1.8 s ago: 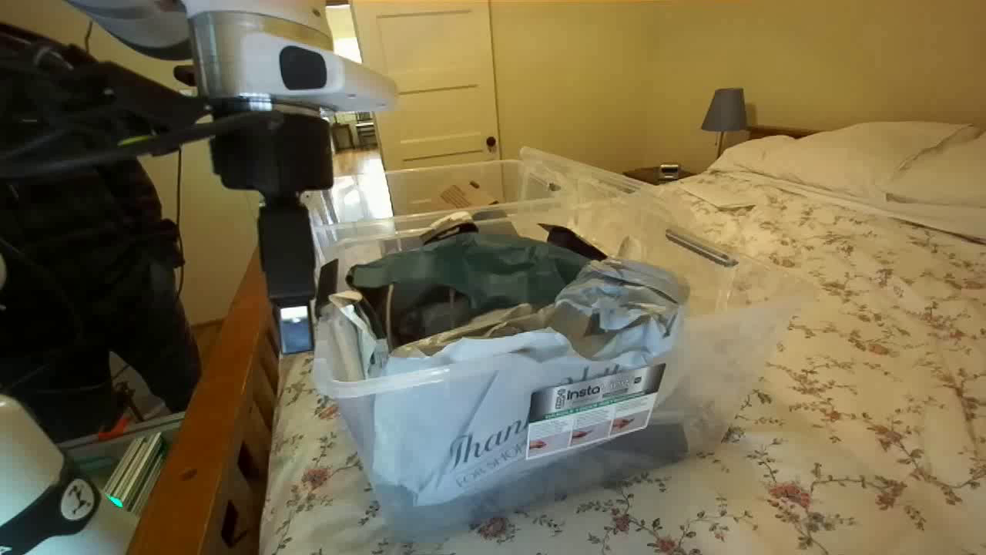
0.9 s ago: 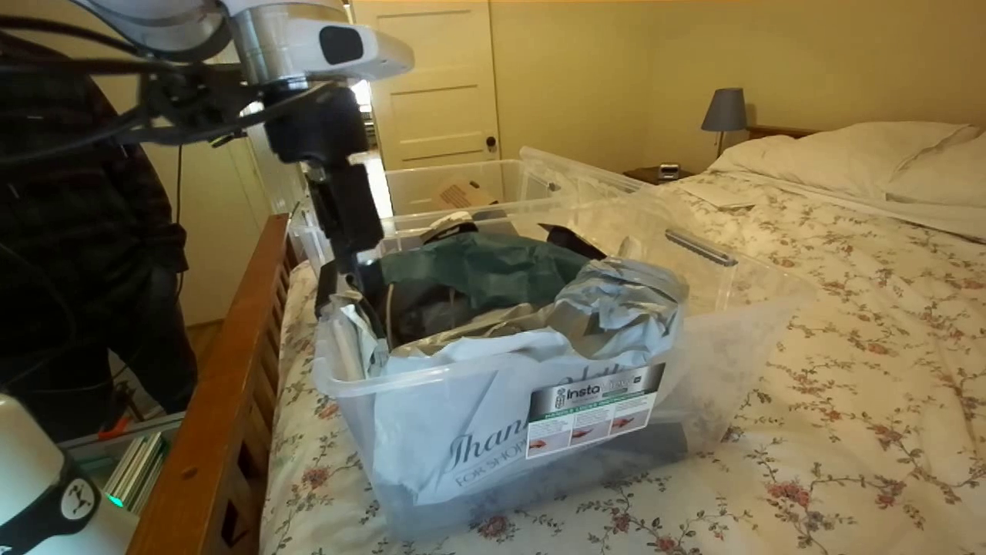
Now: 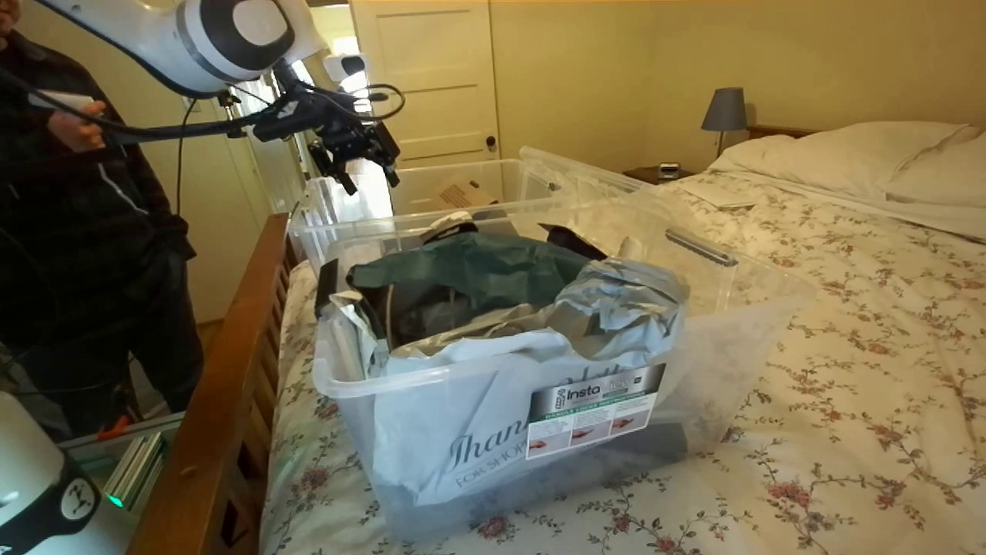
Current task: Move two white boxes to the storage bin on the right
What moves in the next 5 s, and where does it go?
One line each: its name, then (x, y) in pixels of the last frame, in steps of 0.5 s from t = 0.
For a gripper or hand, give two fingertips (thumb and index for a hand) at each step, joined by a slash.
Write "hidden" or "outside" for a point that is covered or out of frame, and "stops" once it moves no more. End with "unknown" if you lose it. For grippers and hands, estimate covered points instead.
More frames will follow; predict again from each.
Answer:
white VR controller: (65, 102) (114, 139) (160, 183) (177, 189) (193, 194) (206, 199) (204, 198) (210, 205) (206, 204) (190, 186) (117, 111)
human hand: (102, 105)/(100, 131) (144, 146)/(152, 160) (157, 190)/(174, 200) (173, 192)/(189, 206) (188, 195)/(204, 211) (200, 198)/(216, 216) (199, 198)/(216, 216) (203, 204)/(220, 224) (198, 204)/(214, 223) (178, 183)/(193, 201) (105, 113)/(123, 126)
gripper: (395, 184)/(356, 192) (397, 217)/(357, 223) (404, 225)/(366, 231) (431, 229)/(400, 242) (441, 234)/(413, 251) (434, 244)/(403, 258) (441, 251)/(410, 262) (447, 252)/(416, 264) (450, 264)/(427, 273) (441, 266)/(432, 270) (434, 239)/(428, 242)

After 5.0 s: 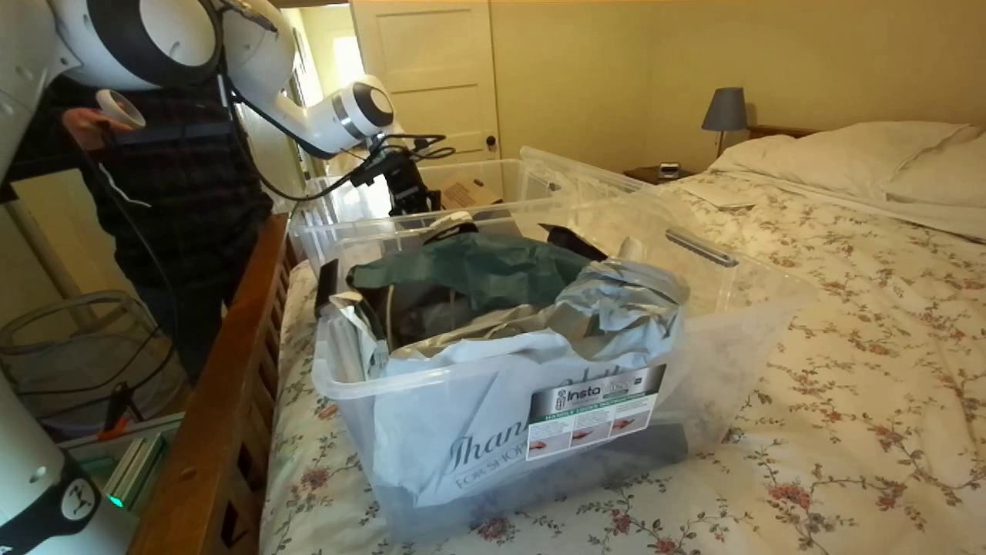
white and green box: hidden (408, 170) (408, 116) (428, 108) (481, 117) (523, 151) (544, 160) (553, 154) (579, 169) (581, 214) (618, 244)
white VR controller: (117, 111) (7, 73) (85, 155) (73, 214) (96, 263) (90, 290) (122, 218) (103, 216) (136, 246) (151, 251) (91, 202)
human hand: (105, 113)/(123, 126) outside (100, 168)/(119, 185) (70, 211)/(90, 232) (97, 257)/(117, 275) (95, 282)/(115, 299) (124, 213)/(146, 232) (101, 220)/(128, 232) (135, 246)/(156, 262) (149, 248)/(174, 267) (87, 205)/(110, 226)
gripper: (434, 239)/(428, 242) (407, 158)/(402, 161) (404, 85)/(401, 92) (417, 88)/(414, 94) (476, 94)/(472, 99) (523, 132)/(520, 133) (544, 146)/(542, 145) (540, 140)/(537, 139) (586, 145)/(581, 145) (574, 198)/(569, 197) (587, 174)/(574, 170)

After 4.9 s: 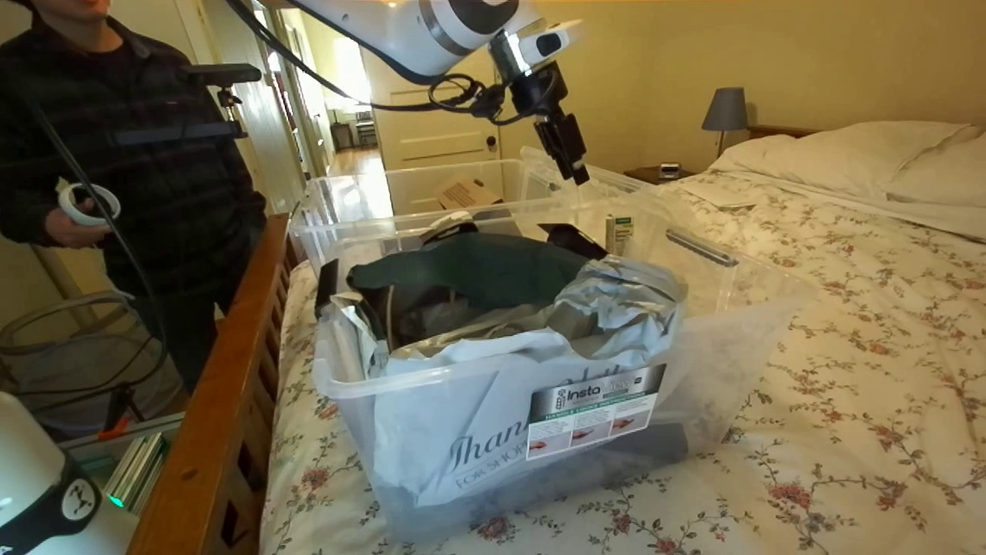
white VR controller: (89, 205) (104, 179) (83, 154) (39, 152) (102, 180) (51, 166) (84, 172) (154, 184) (160, 173) (137, 208) (117, 213)
human hand: (85, 208)/(108, 230) (102, 182)/(127, 200) (85, 159)/(110, 173) (45, 160)/(66, 171) (99, 179)/(123, 198) (47, 164)/(70, 185) (81, 168)/(103, 189) (154, 181)/(174, 201) (156, 174)/(173, 193) (132, 212)/(154, 228) (111, 215)/(133, 234)
gripper: (582, 185)/(570, 180) (563, 86)/(548, 106) (461, 94)/(449, 103) (458, 98)/(447, 107) (434, 148)/(415, 152) (400, 190)/(384, 189) (396, 193)/(384, 192) (379, 223)/(369, 214) (419, 213)/(410, 203) (432, 213)/(421, 203) (454, 234)/(440, 227)

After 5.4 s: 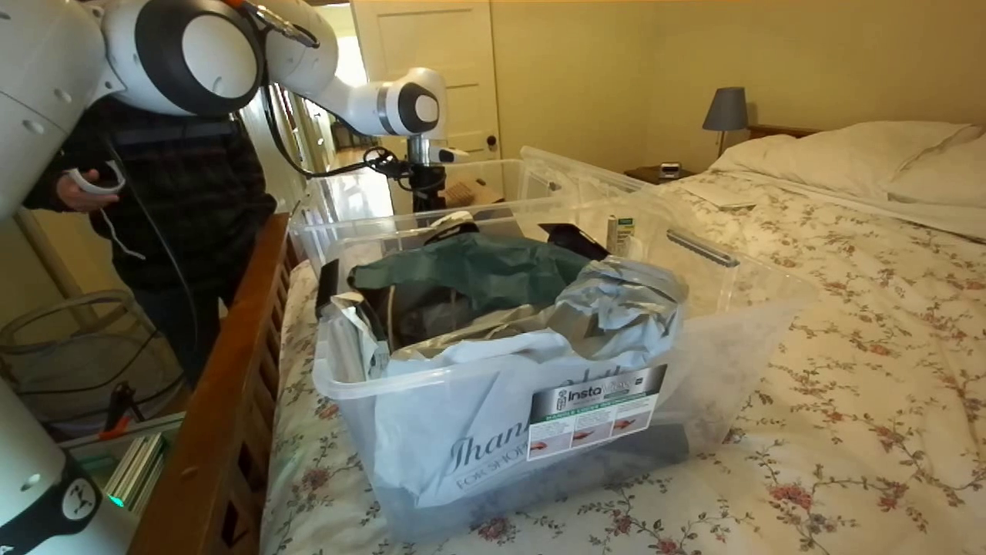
black and white checkered box: hidden hidden hidden hidden hidden hidden hidden hidden (431, 220) (423, 202) (452, 169)
white VR controller: (97, 177) (92, 165) (103, 159) (115, 162) (121, 170) (127, 177) (100, 166) hidden hidden (56, 136) (41, 146)
human hand: (94, 174)/(117, 197) (90, 172)/(115, 187) (101, 169)/(123, 183) (114, 169)/(132, 187) (120, 174)/(138, 194) (127, 179)/(144, 201) (100, 168)/(110, 180) outside outside (54, 133)/(86, 163) (39, 147)/(66, 175)
gripper: (435, 245)/(424, 238) (437, 245)/(425, 238) (431, 249)/(420, 242) (415, 252)/(405, 241) (423, 257)/(415, 245) (427, 264)/(423, 252) (429, 264)/(427, 257) (421, 250)/(419, 244) (416, 225)/(416, 220) (402, 198)/(406, 191) (410, 182)/(415, 174)

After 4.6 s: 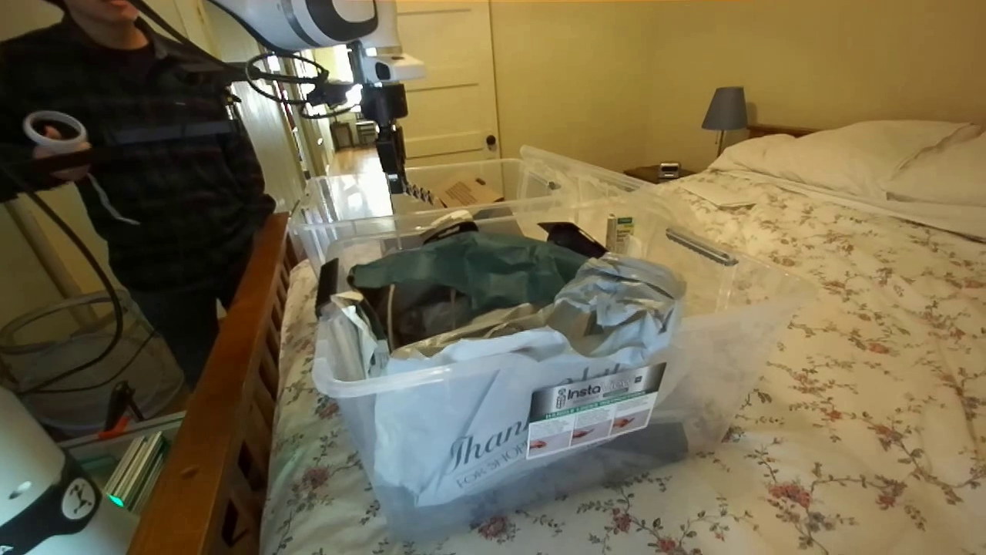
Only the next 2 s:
black and white checkered box: (421, 196) (459, 163) (503, 136) (567, 164) (585, 242)
white VR controller: (56, 136) (37, 148) (24, 169) (33, 236) (9, 264)
human hand: (54, 133)/(86, 163) (35, 151)/(62, 178) (21, 175)/(42, 201) (31, 232)/(48, 266) (3, 261)/(15, 288)
gripper: (399, 194)/(403, 187) (420, 173)/(426, 164) (483, 138)/(493, 128) (544, 169)/(560, 158) (554, 248)/(576, 241)

